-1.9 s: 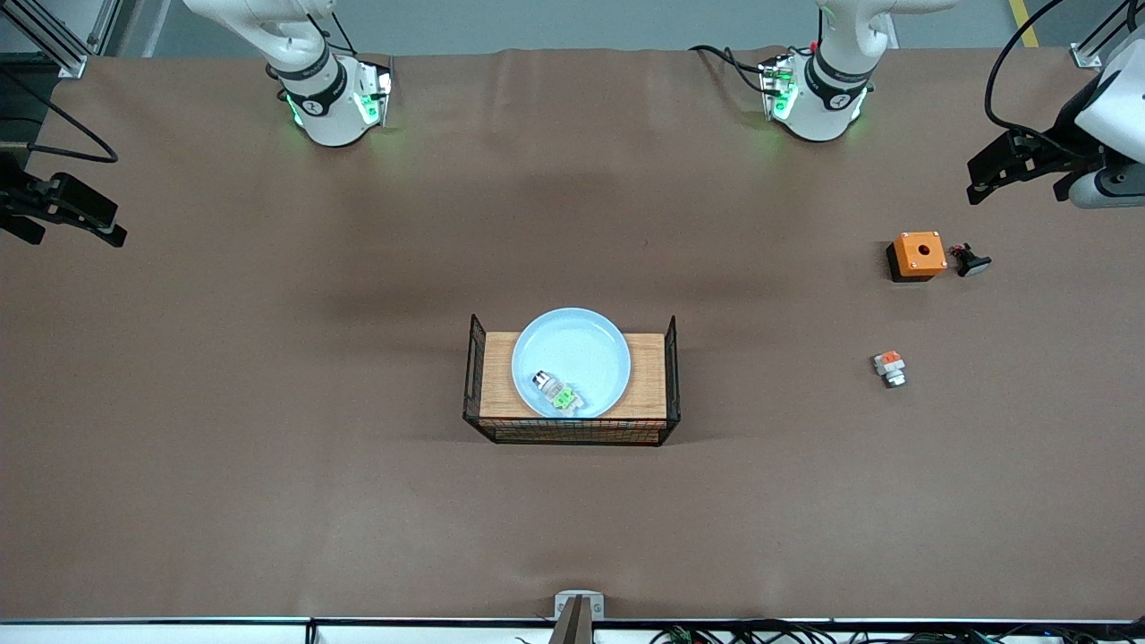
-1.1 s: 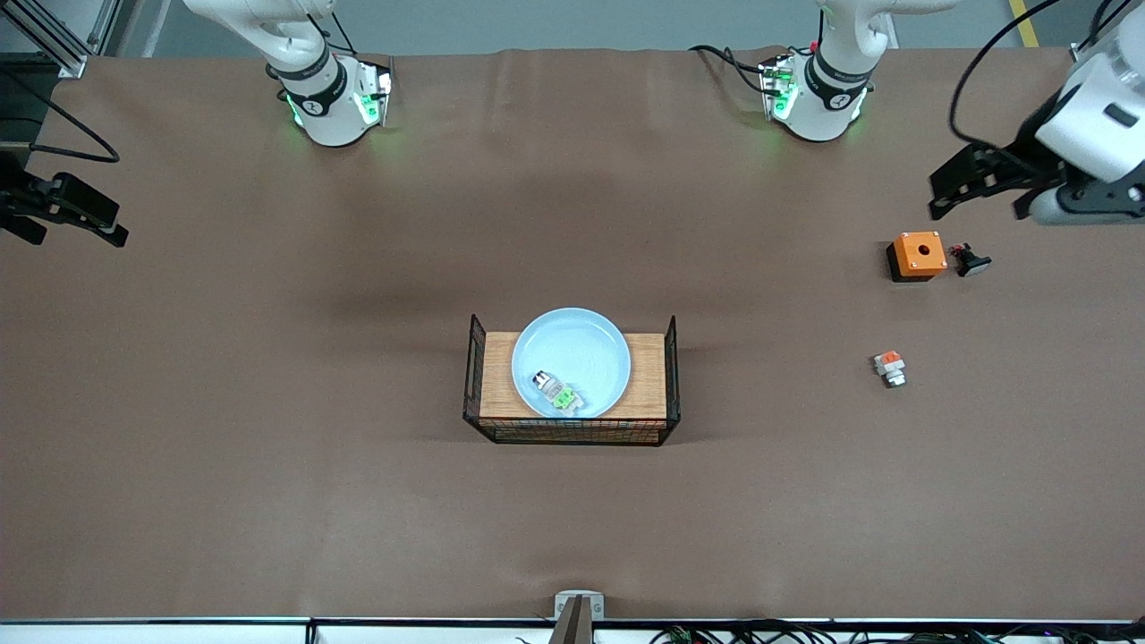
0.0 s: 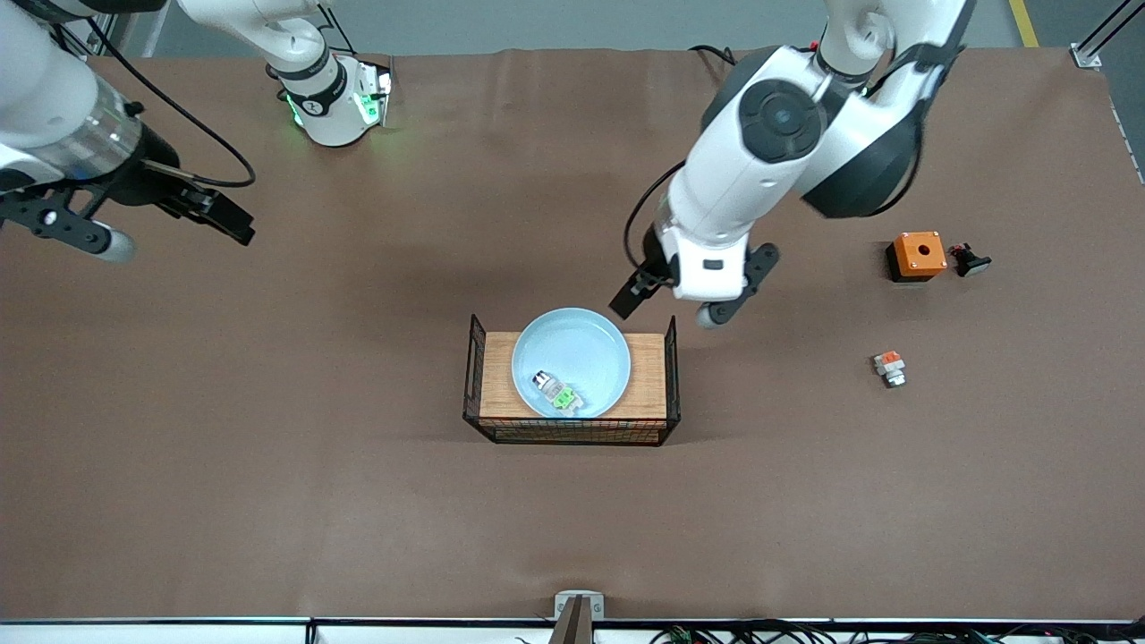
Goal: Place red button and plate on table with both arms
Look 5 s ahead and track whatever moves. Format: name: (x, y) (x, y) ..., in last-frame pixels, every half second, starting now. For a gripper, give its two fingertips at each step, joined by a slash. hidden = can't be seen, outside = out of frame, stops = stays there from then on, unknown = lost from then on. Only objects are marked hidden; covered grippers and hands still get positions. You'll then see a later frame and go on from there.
robot's left gripper: (621, 309)/(660, 267) (586, 336)/(612, 290) (563, 358)/(583, 315) (550, 381)/(570, 343) (541, 391)/(565, 357) (544, 405)/(567, 372) (543, 405)/(567, 374) (545, 405)/(568, 376) (545, 404)/(568, 377) (548, 402)/(562, 385) (547, 393)/(562, 376)
robot's right gripper: (186, 213)/(247, 237) (227, 217)/(288, 242) (255, 217)/(318, 239) (262, 218)/(325, 239) (264, 219)/(327, 240) (264, 221)/(327, 242) stops

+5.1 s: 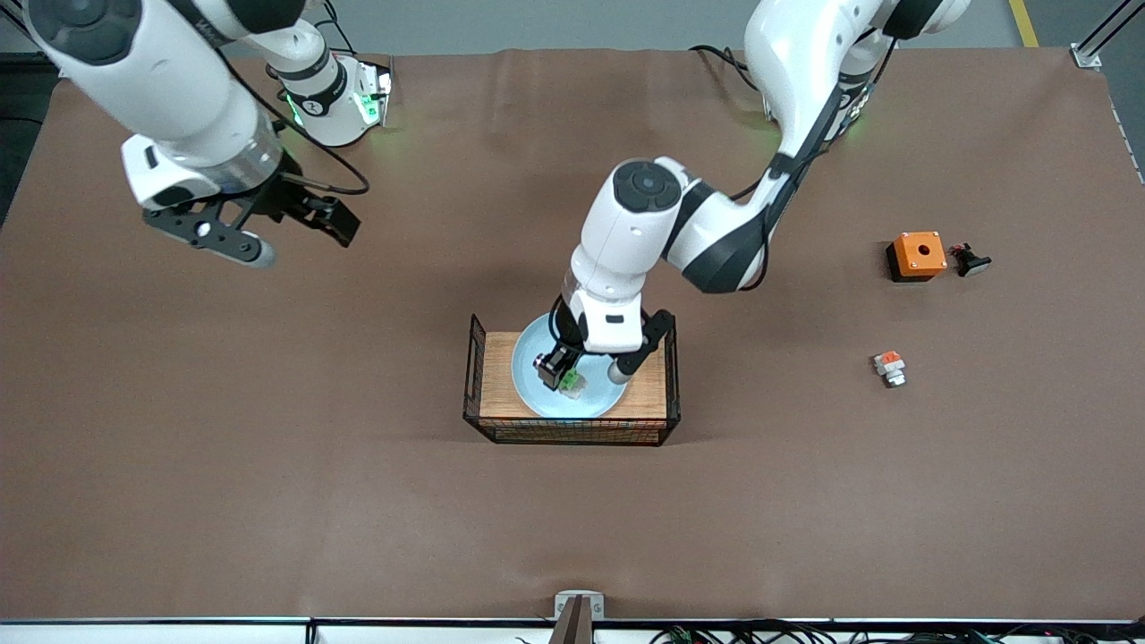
push button with green label: (560, 374) (636, 347) (797, 371) (915, 382) (962, 375) (950, 378) stops
robot's left gripper: (549, 386)/(565, 368) (612, 354)/(630, 334) (786, 379)/(809, 361) (903, 385)/(928, 374) (954, 377)/(978, 372) (935, 380)/(956, 376) (936, 384)/(974, 376) (986, 380)/(1041, 372) (1056, 307)/(1128, 298) (1069, 261)/outside (1014, 205)/(1092, 204)
robot's right gripper: (283, 217)/(346, 240) (382, 199)/(432, 233) (500, 216)/(522, 262) (551, 246)/(563, 294) (552, 282)/(563, 330) (554, 294)/(563, 331) (557, 299)/(564, 327) (558, 303)/(564, 322) (561, 309)/(564, 317) (565, 312)/(565, 314) (571, 300)/(572, 302)

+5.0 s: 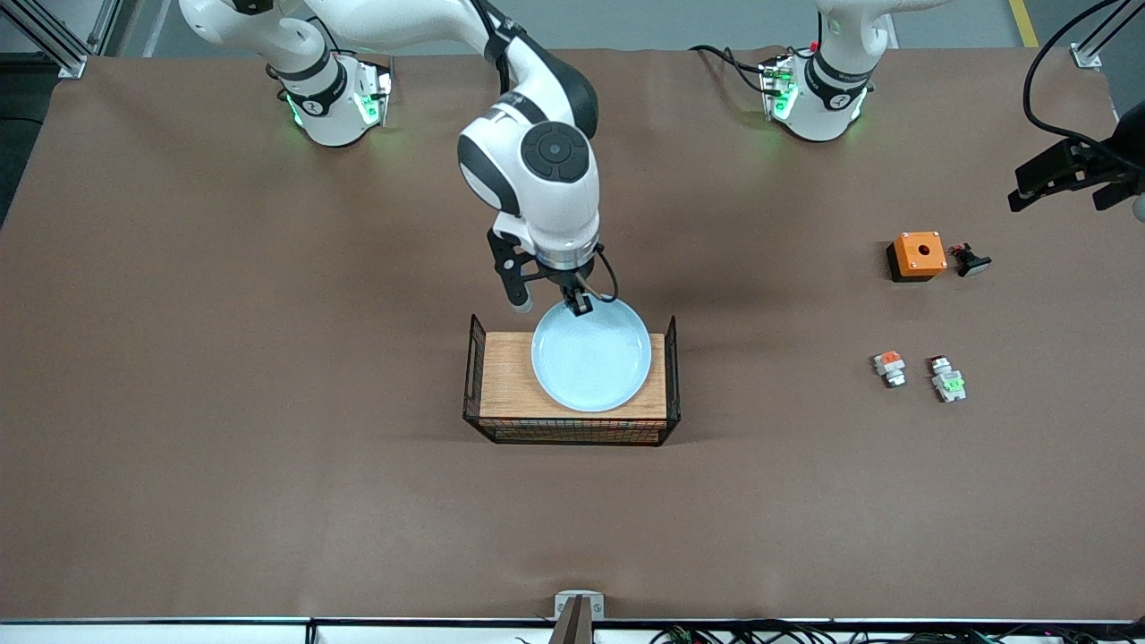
light blue plate: (590, 352) (560, 309) (530, 265) (458, 285) (379, 313) (301, 342) (274, 361) (273, 369) (282, 370) (286, 373) (288, 378)
robot's left gripper: (1013, 205)/(1092, 203) (994, 203)/(1069, 195) (994, 202)/(1069, 195) (994, 202)/(1069, 194) (992, 202)/(1067, 194) (989, 202)/(1064, 195) (988, 202)/(1063, 195) (981, 201)/(1056, 195) (974, 203)/(1050, 195) stops
robot's right gripper: (571, 299)/(572, 301) (567, 251)/(568, 252) (505, 205)/(506, 206) (370, 234)/(372, 235) (253, 293)/(254, 294) (227, 331)/(229, 332) (216, 353)/(218, 353) (211, 366)/(212, 366) (228, 364)/(230, 364) (233, 372)/(236, 372) (234, 377)/(240, 377)

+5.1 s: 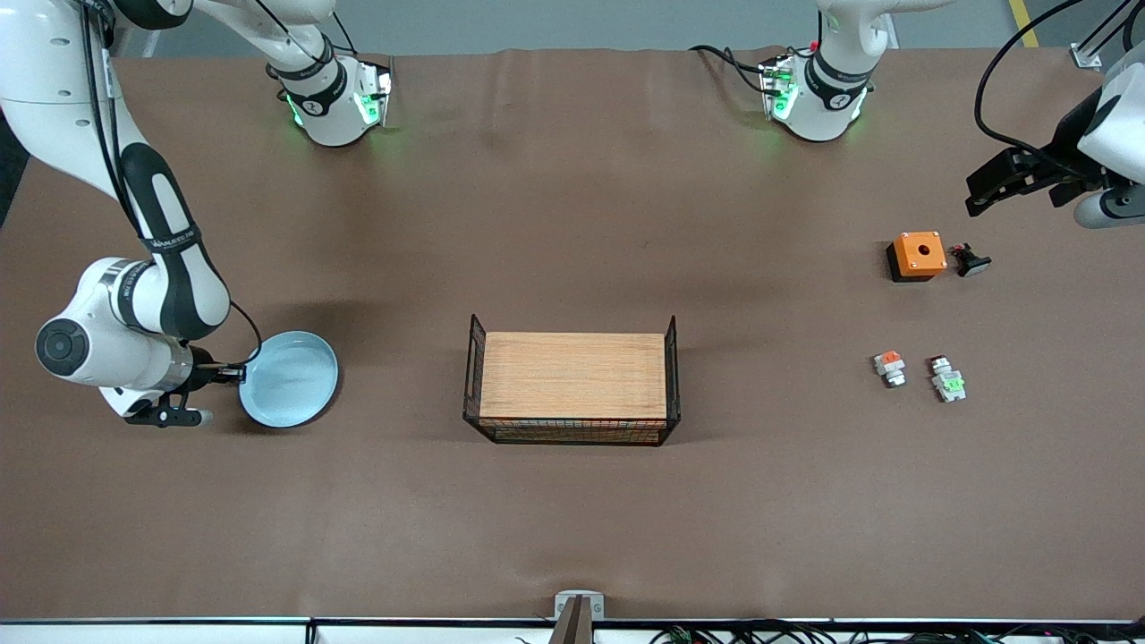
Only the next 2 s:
robot's right gripper: (233, 378)/(240, 378) (192, 374)/(235, 377) (153, 334)/(212, 338) (71, 285)/(142, 286) (42, 268)/(117, 269)

